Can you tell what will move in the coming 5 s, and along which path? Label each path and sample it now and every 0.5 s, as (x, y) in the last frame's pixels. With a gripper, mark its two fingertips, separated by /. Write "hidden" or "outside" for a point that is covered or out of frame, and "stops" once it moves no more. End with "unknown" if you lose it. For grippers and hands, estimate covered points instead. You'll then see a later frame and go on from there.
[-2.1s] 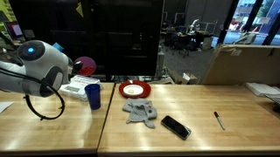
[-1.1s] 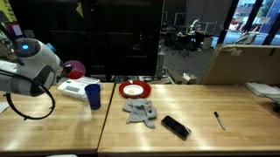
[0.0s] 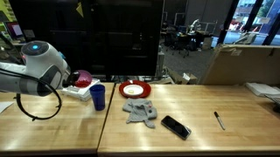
pink translucent bowl with red pieces: (81, 79) (76, 72) (80, 68) (84, 63) (86, 56) (87, 63) (90, 81) (92, 83) (94, 85) (91, 83) (83, 78)
blue plastic cup: (98, 97) (98, 97) (98, 97) (98, 97) (98, 97) (100, 98) (108, 102) stops
gripper: (74, 86)/(74, 86) (69, 79)/(69, 78) (70, 75)/(71, 75) (76, 70)/(76, 69) (79, 62)/(79, 62) (76, 66)/(77, 66) (81, 86)/(82, 86) (82, 86)/(82, 86) (86, 91)/(87, 91) (87, 90)/(87, 90) (78, 86)/(79, 86)

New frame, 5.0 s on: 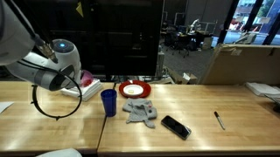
pink translucent bowl with red pieces: (83, 78) (79, 91) (78, 91) (72, 85) (75, 87) (86, 86) (91, 84) (90, 76) (91, 73) (90, 76) (88, 80)
gripper: (78, 86)/(79, 86) (72, 96)/(73, 95) (71, 98)/(72, 98) (69, 92)/(70, 92) (71, 93)/(71, 92) (81, 92)/(81, 92) (85, 92)/(85, 92) (82, 83)/(83, 82) (83, 78)/(84, 78) (81, 82)/(82, 82) (79, 86)/(79, 86)

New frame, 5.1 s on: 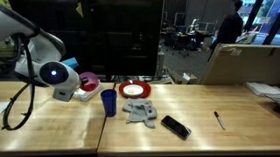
pink translucent bowl with red pieces: (88, 82) (87, 80) (86, 80) (83, 79) (82, 80) (84, 79) (84, 79) (93, 72) (104, 72) (120, 83) (124, 85)
blue plastic cup: (109, 102) (109, 102) (109, 102) (109, 102) (109, 102) (109, 102) (109, 102) (109, 102) (109, 102) (111, 103) (115, 105)
gripper: (79, 86)/(79, 86) (77, 85)/(78, 84) (76, 85)/(77, 85) (74, 84)/(75, 84) (73, 85)/(73, 85) (76, 86)/(77, 85) (76, 85)/(76, 85) (85, 80)/(85, 80) (96, 77)/(97, 77) (112, 90)/(112, 89) (118, 92)/(118, 91)

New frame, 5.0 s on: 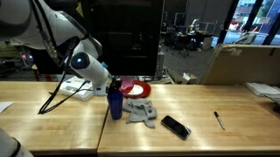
pink translucent bowl with red pieces: (124, 85) (130, 86) (135, 86) (141, 88) (149, 107) (149, 121) (141, 123) (144, 126) (147, 130) (152, 133) (152, 128)
gripper: (118, 92)/(118, 91) (118, 86)/(118, 85) (127, 87)/(128, 87) (133, 93)/(133, 92) (141, 113)/(141, 112) (141, 129)/(142, 128) (133, 131)/(134, 130) (133, 130)/(134, 129) (140, 139)/(140, 138) (146, 146)/(147, 145) (149, 139)/(149, 138)

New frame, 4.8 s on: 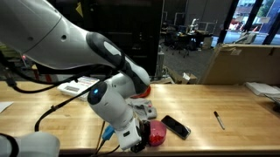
pink translucent bowl with red pieces: (154, 133) (149, 122) (144, 110) (147, 110) (151, 107) (150, 99) (147, 93) (143, 90) (140, 87) (138, 84) (136, 83)
gripper: (149, 146)/(149, 145) (143, 120)/(143, 119) (142, 118)/(142, 118) (144, 120)/(144, 119) (150, 118)/(150, 118) (150, 111)/(150, 110) (148, 104)/(148, 103) (143, 99)/(143, 99) (141, 96)/(141, 96) (140, 93)/(140, 93) (138, 92)/(138, 91)

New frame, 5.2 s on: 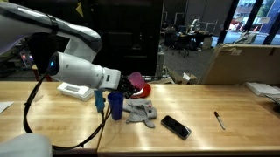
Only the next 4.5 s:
pink translucent bowl with red pieces: (135, 82) (134, 81) (132, 82) (129, 83) (129, 83) (128, 84) (127, 84) (127, 83) (124, 85) (124, 85)
gripper: (138, 91)/(138, 91) (136, 89)/(136, 89) (136, 91)/(135, 90) (133, 91)/(132, 91) (133, 91)/(132, 91) (131, 92)/(131, 91) (130, 92)/(130, 91) (130, 91)/(130, 90) (128, 92)/(128, 92) (128, 93)/(128, 92)

